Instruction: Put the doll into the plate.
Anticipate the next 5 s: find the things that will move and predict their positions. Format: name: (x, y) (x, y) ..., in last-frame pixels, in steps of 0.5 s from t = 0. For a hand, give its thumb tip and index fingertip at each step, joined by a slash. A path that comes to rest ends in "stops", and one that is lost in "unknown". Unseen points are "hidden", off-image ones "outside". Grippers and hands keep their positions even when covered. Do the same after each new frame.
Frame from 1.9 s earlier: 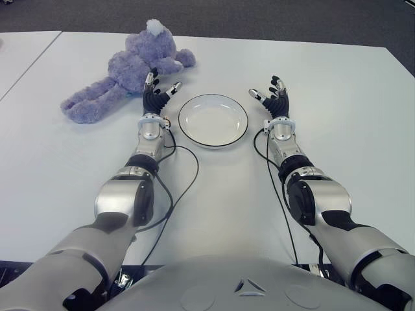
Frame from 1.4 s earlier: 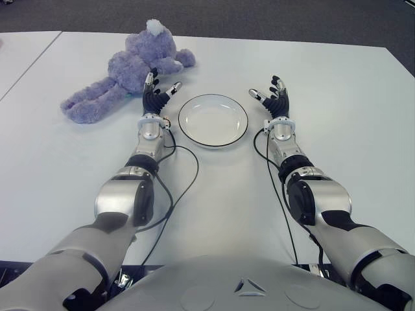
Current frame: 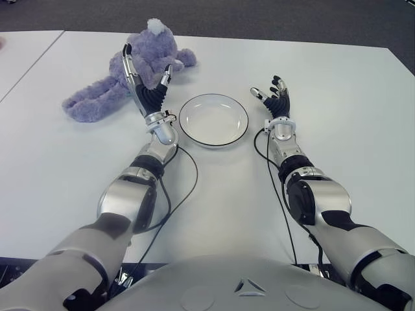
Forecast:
purple plush bunny: (131, 73) (128, 71) (128, 71) (128, 71) (128, 71) (128, 71) (129, 69) (134, 69) (143, 67) (148, 66) (150, 65)
left robot hand: (171, 65)/(128, 44) (167, 63)/(120, 38) (159, 64)/(113, 39) (146, 64)/(101, 28) (134, 70)/(96, 34) (132, 78)/(99, 43) (135, 92)/(109, 58) (140, 98)/(120, 64) (142, 103)/(132, 65) (145, 102)/(136, 64) (158, 97)/(139, 69)
right robot hand: (252, 89)/(274, 76) (249, 88)/(272, 75) (249, 87)/(273, 75) (251, 87)/(274, 74) (251, 89)/(275, 74) (251, 90)/(275, 74) (252, 90)/(275, 74) (253, 91)/(276, 75) (256, 91)/(276, 76) (257, 93)/(277, 77) (260, 95)/(278, 78)

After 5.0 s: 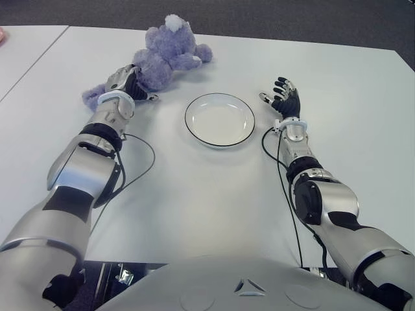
purple plush bunny: (150, 65) (149, 63) (147, 61) (139, 61) (137, 64) (136, 66) (135, 68) (138, 67) (149, 66) (164, 63) (172, 58)
left robot hand: (158, 97)/(139, 69) (160, 98)/(139, 73) (160, 99)/(136, 78) (153, 98)/(130, 83) (142, 97)/(125, 86) (132, 97)/(120, 86) (129, 98)/(118, 87) (134, 98)/(124, 87) (142, 96)/(134, 85) (150, 90)/(146, 78) (155, 80)/(153, 67)

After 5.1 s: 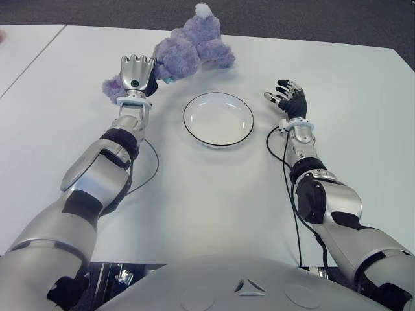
purple plush bunny: (174, 56) (181, 47) (186, 41) (196, 41) (201, 46) (202, 47) (200, 50) (199, 53) (197, 56) (205, 65) (212, 74)
left robot hand: (156, 78)/(154, 64) (161, 65)/(160, 47) (167, 54)/(166, 34) (177, 48)/(180, 24) (178, 51)/(182, 25) (178, 50)/(182, 23) (175, 54)/(179, 27) (172, 58)/(176, 31) (169, 62)/(172, 35) (175, 72)/(179, 46) (181, 82)/(187, 58)

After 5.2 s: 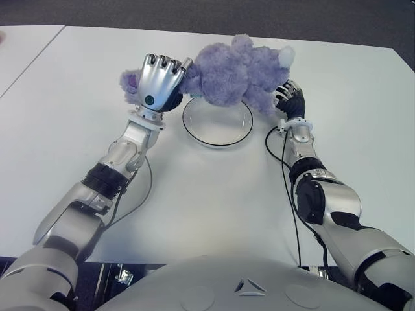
purple plush bunny: (215, 77) (219, 81) (220, 82) (219, 84) (217, 85) (216, 86) (216, 91) (216, 96) (216, 101) stops
left robot hand: (183, 86)/(189, 62) (186, 92)/(194, 70) (187, 95)/(195, 73) (187, 97)/(194, 71) (187, 99)/(193, 70) (187, 102)/(192, 68) (194, 106)/(194, 66) (201, 110)/(197, 64) (207, 115)/(199, 62) (204, 111)/(194, 53) (193, 106)/(184, 46)

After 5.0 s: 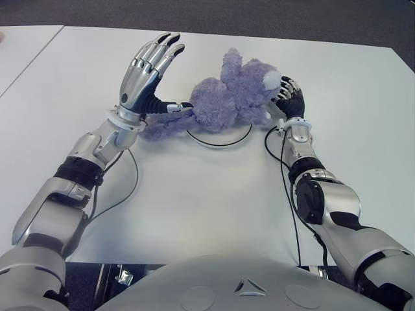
purple plush bunny: (215, 101) (215, 101) (215, 101) (215, 101) (215, 101) (215, 101) (215, 101) (216, 101) (217, 101) (221, 101) (224, 102)
left robot hand: (193, 106)/(184, 46) (171, 105)/(160, 43) (148, 85)/(119, 25) (125, 64)/(79, 7) (122, 58)/(79, 17) (134, 62)/(106, 46) (134, 64)/(111, 58) (131, 66)/(111, 66) (136, 67)/(118, 68) (151, 70)/(133, 69) (160, 71)/(142, 69)

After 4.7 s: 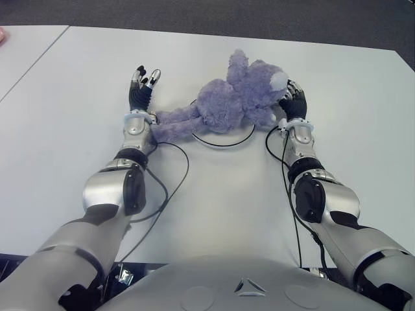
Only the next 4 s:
left robot hand: (159, 71)/(140, 69) (161, 71)/(143, 69) (163, 71)/(145, 68) (165, 72)/(146, 68) (166, 72)/(147, 69) stops

